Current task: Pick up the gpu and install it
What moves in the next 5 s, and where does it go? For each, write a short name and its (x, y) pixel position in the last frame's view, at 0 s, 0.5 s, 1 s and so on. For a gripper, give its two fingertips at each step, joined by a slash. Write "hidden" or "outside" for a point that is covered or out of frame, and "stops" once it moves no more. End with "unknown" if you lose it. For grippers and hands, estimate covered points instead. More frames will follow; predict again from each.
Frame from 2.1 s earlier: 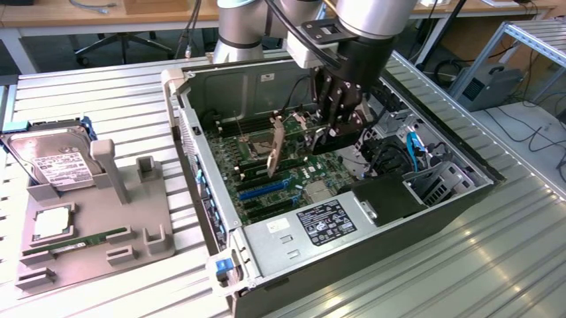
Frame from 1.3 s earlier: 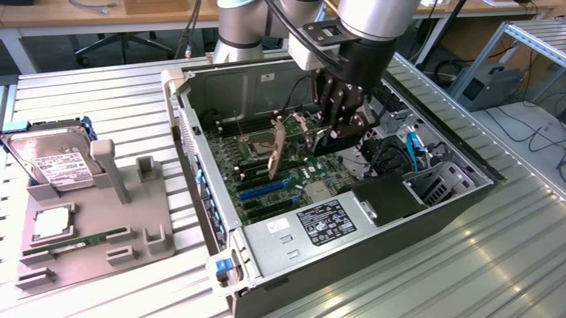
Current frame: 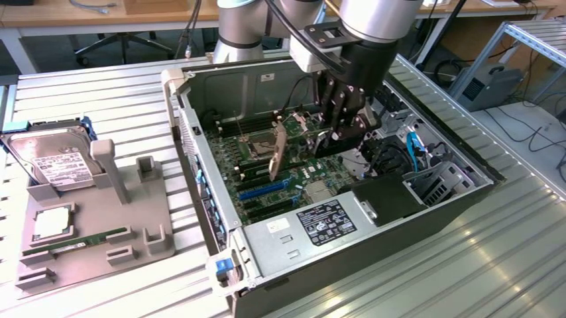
graphics card with metal bracket: (322, 145) (322, 146) (322, 146) (322, 147) (321, 148) (320, 148) (319, 149) (317, 149) (314, 150) stops
gripper: (324, 136)/(329, 144) (324, 137)/(330, 144) (325, 137)/(330, 145) (324, 138)/(329, 146) (323, 138)/(328, 146) (322, 139)/(327, 146) (320, 139)/(326, 147) (319, 140)/(324, 148) (316, 141)/(322, 149) stops

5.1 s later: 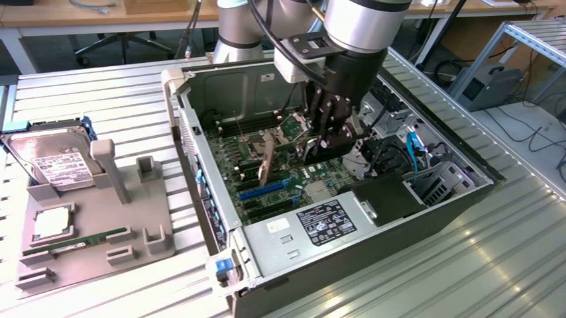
graphics card with metal bracket: (310, 152) (309, 153) (307, 153) (306, 155) (305, 155) (303, 156) (302, 157) stops
gripper: (313, 143)/(319, 151) (312, 144)/(317, 152) (311, 145)/(316, 153) (310, 145)/(315, 153) (308, 146)/(314, 154) (307, 147)/(313, 155) (306, 147)/(312, 156) (305, 148)/(310, 156) stops

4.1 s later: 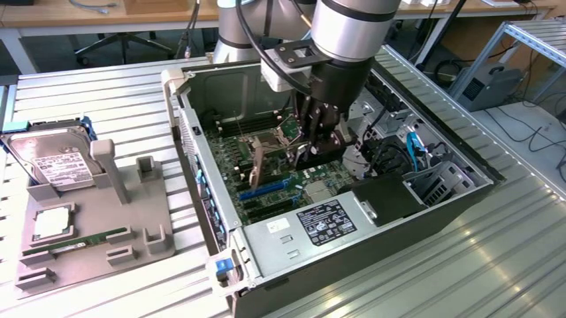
graphics card with metal bracket: (301, 158) (299, 159) (298, 159) (297, 160) (296, 161) (294, 161) (294, 161) stops
gripper: (304, 149)/(309, 157) (302, 150)/(308, 158) (301, 150)/(307, 158) (300, 151)/(306, 159) (299, 151)/(304, 160) (298, 152)/(303, 160) (297, 152)/(302, 161) (296, 153)/(301, 161) stops

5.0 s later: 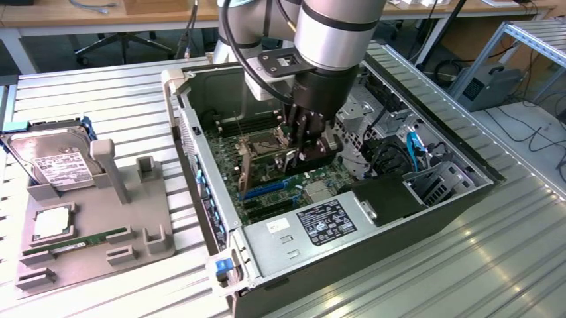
graphics card with metal bracket: (290, 163) (289, 164) (288, 165) (287, 165) (286, 166) (284, 167) (283, 167) (282, 168) stops
gripper: (293, 155)/(298, 163) (292, 155)/(297, 163) (291, 156)/(296, 164) (290, 156)/(295, 165) (289, 157)/(294, 165) (288, 157)/(292, 166) (287, 158)/(291, 166) (286, 158)/(291, 167) stops

